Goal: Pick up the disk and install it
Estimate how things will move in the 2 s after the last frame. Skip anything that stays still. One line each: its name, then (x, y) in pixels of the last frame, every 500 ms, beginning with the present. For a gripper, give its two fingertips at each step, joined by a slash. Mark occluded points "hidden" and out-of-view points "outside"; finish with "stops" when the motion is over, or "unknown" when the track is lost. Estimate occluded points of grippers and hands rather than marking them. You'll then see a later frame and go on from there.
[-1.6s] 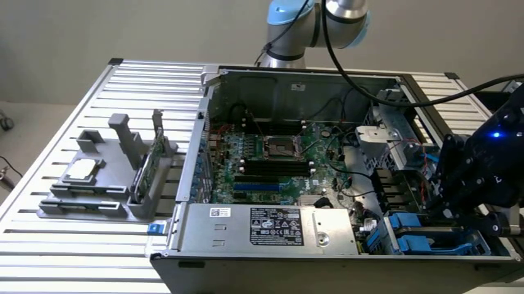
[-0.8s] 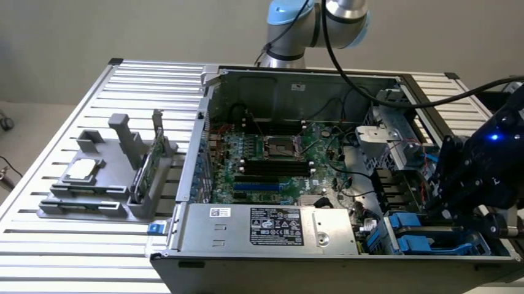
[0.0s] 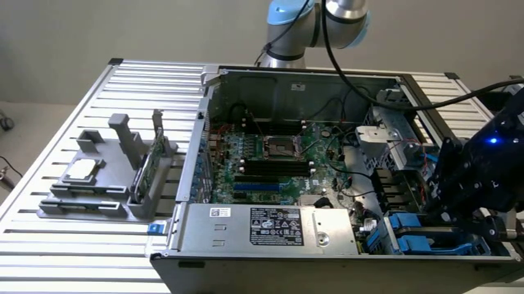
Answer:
gripper: (439, 217)/(437, 212) (442, 219)/(438, 208) (440, 215)/(435, 204) (433, 212)/(428, 201) (429, 210)/(424, 199)

